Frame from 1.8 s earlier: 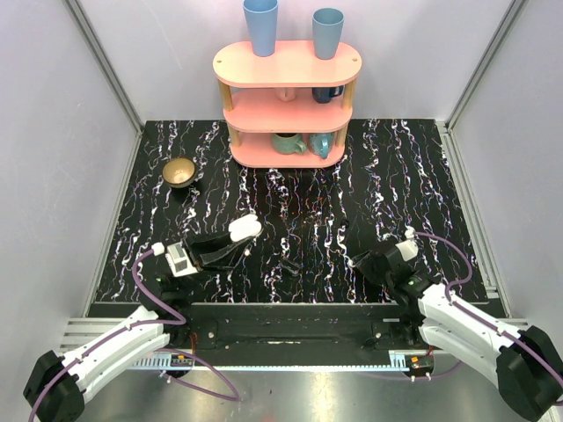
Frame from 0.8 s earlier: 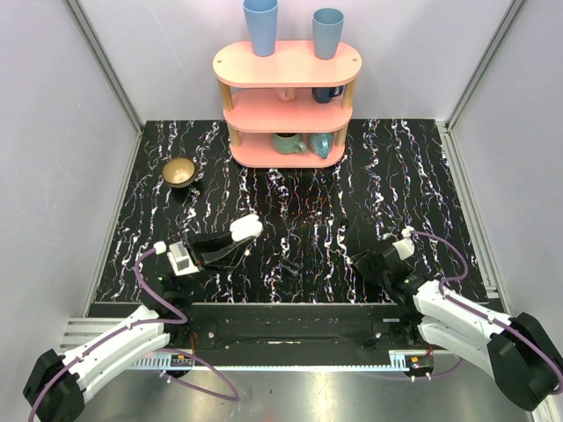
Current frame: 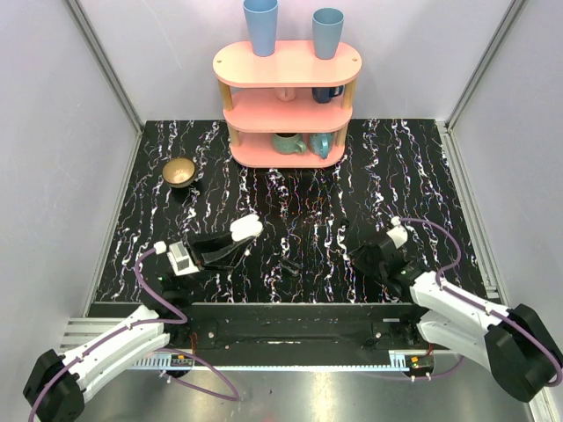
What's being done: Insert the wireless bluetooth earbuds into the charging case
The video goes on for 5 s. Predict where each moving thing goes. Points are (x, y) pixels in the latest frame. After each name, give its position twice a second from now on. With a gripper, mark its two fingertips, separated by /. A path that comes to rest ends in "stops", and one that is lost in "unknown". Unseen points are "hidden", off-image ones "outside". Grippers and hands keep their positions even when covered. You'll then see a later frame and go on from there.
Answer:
white charging case: (246, 228) (251, 231) (258, 235) (267, 238) hidden hidden hidden hidden hidden (265, 233) (256, 227)
white earbud: (347, 257) (327, 231) (313, 216) (296, 226) hidden hidden hidden hidden hidden hidden hidden
left gripper: (241, 231)/(254, 237) (246, 233)/(259, 240) (254, 235)/(265, 245) (263, 236)/(273, 248) (269, 238)/(277, 251) (271, 240)/(278, 254) (273, 242)/(278, 256) (271, 241)/(277, 255) (268, 238)/(275, 251) (261, 233)/(270, 245) (251, 230)/(263, 237)
right gripper: (348, 254)/(348, 259) (328, 227)/(330, 232) (313, 212)/(316, 218) (296, 222)/(297, 229) (282, 235)/(282, 241) (274, 240)/(275, 246) (269, 244)/(269, 250) (268, 243)/(269, 249) (269, 238)/(270, 244) (273, 225)/(272, 238) (279, 208)/(271, 224)

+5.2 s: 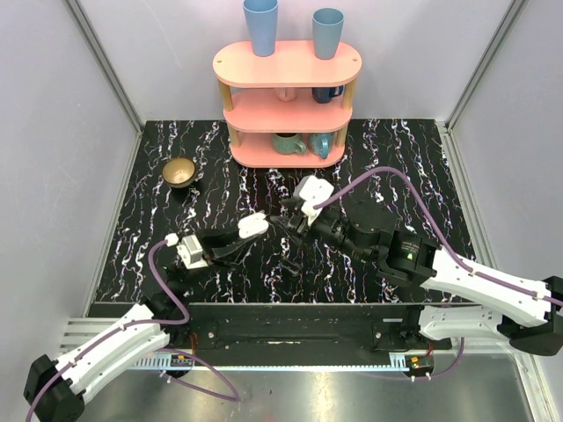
white charging case: (252, 225) (234, 221) (218, 220) (218, 220) (219, 220) (219, 220) (219, 220) (221, 219) (221, 219) (218, 218) (215, 218)
white earbud: (245, 252) (245, 252) (245, 252) (245, 252) (245, 252) (244, 253) (243, 254) (245, 244) (249, 238) (244, 232) (240, 229)
left gripper: (248, 229)/(260, 235) (230, 226)/(242, 232) (213, 226)/(226, 230) (214, 226)/(226, 230) (214, 226)/(227, 230) (215, 226)/(227, 230) (215, 226)/(227, 230) (216, 225)/(229, 229) (217, 225)/(230, 229) (214, 225)/(226, 229) (211, 224)/(223, 228)
right gripper: (281, 201)/(271, 219) (280, 205)/(282, 221) (272, 219)/(288, 231) (258, 229)/(271, 241) (245, 233)/(254, 250) (240, 237)/(247, 254) (238, 240)/(246, 255) (245, 236)/(249, 246) (252, 233)/(254, 239) (254, 228)/(258, 241) (251, 220)/(256, 236)

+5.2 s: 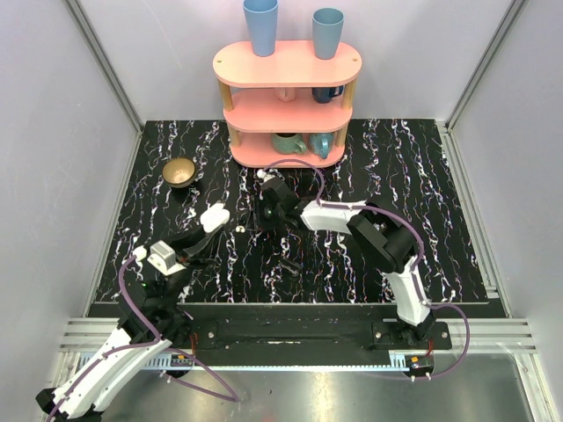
white charging case: (215, 217) (214, 217) (214, 217) (214, 217) (214, 217) (224, 221) (243, 231) (261, 243) (265, 248) stops
white earbud: (240, 229) (240, 229) (240, 229) (238, 232) (246, 237) (261, 225) (276, 229) (290, 245) (285, 249) (283, 249) (278, 249)
left gripper: (210, 223)/(223, 228) (209, 223)/(223, 228) (209, 223)/(223, 228) (209, 223)/(223, 228) (209, 223)/(223, 228) (219, 226)/(231, 232) (238, 234)/(249, 242) (257, 242)/(267, 254) (261, 245)/(272, 258) stops
right gripper: (248, 217)/(253, 231) (244, 218)/(249, 231) (242, 219)/(246, 231) (239, 226)/(242, 234) (246, 232)/(249, 239) (262, 222)/(264, 228) (279, 226)/(279, 232) (292, 242)/(292, 248) (286, 246)/(287, 251) (283, 247)/(284, 252) (279, 246)/(279, 251)

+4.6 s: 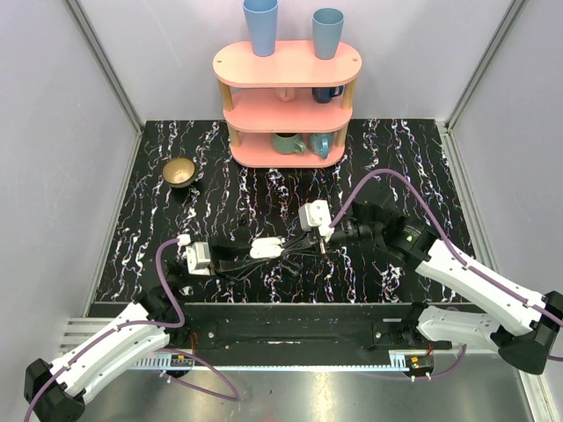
white charging case: (266, 248) (266, 248) (265, 247) (263, 245) (260, 243) (256, 238) (254, 234) (254, 233) (257, 234) (260, 237) (259, 239)
white earbud: (281, 249) (277, 249) (274, 248) (271, 247) (269, 246) hidden hidden hidden hidden hidden hidden
left gripper: (261, 245)/(272, 258) (262, 245)/(272, 258) (261, 245)/(271, 257) (258, 244)/(269, 256) (256, 242)/(266, 253) (252, 239)/(263, 248) (249, 236)/(261, 244) (249, 234)/(260, 242) (253, 235)/(263, 245) stops
right gripper: (282, 246)/(283, 251) (278, 246)/(278, 251) (274, 244)/(275, 250) (271, 243)/(272, 248) (270, 240)/(271, 247) (274, 232)/(275, 248) (277, 223)/(285, 249) (267, 216)/(294, 240) (260, 207)/(282, 231) (254, 212)/(273, 233) (253, 215)/(272, 234)

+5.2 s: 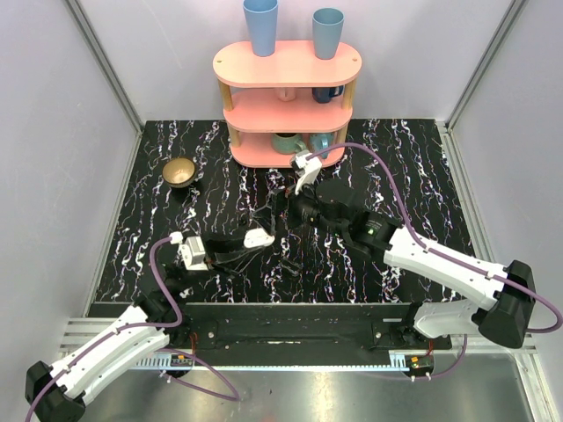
white charging case: (259, 238) (257, 226) (269, 217) (287, 209) (295, 207) (296, 210) (294, 213) (292, 216) (290, 217) stops
left gripper: (254, 237)/(265, 248) (251, 226)/(263, 234) (263, 217)/(274, 224) (282, 206)/(291, 215) (290, 202)/(298, 211) (291, 205)/(299, 215) (290, 207)/(297, 217) (289, 210)/(296, 220) (287, 210)/(294, 222) (281, 207)/(287, 221) (265, 199)/(271, 217)
right gripper: (252, 215)/(272, 234) (274, 213)/(288, 235) (300, 217)/(310, 241) (321, 220)/(326, 244) (333, 217)/(336, 242) (338, 216)/(340, 242) (334, 218)/(337, 244) (331, 220)/(334, 246) (330, 221)/(333, 247) (328, 222)/(331, 248) (325, 225)/(324, 253)

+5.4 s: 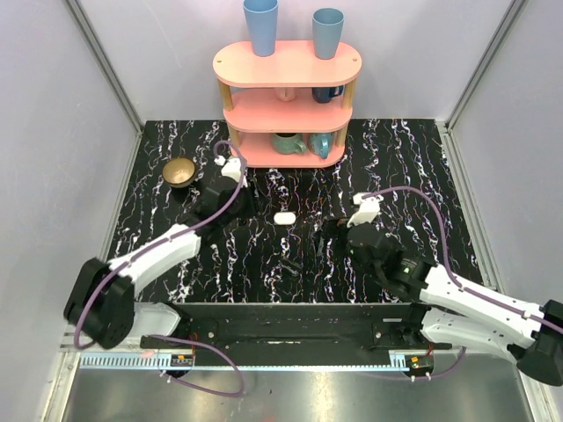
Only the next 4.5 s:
black charging case: (289, 266) (289, 266) (289, 266) (289, 266) (288, 264) (285, 252) (292, 240) (294, 234) stops
left gripper: (253, 193)/(259, 214) (248, 207)/(245, 230) (245, 221)/(235, 246) (245, 222)/(234, 248) (245, 221)/(233, 249) (251, 221)/(236, 250) (249, 216)/(260, 238) (264, 216)/(275, 236) (286, 223)/(289, 237) (297, 226)/(298, 237)
right gripper: (322, 227)/(318, 256) (297, 240)/(304, 269) (278, 251)/(293, 279) (279, 255)/(294, 280) (281, 255)/(294, 277) (278, 245)/(289, 261) (289, 234)/(293, 248) (292, 227)/(293, 240) (293, 224)/(293, 237) (296, 224)/(295, 236)

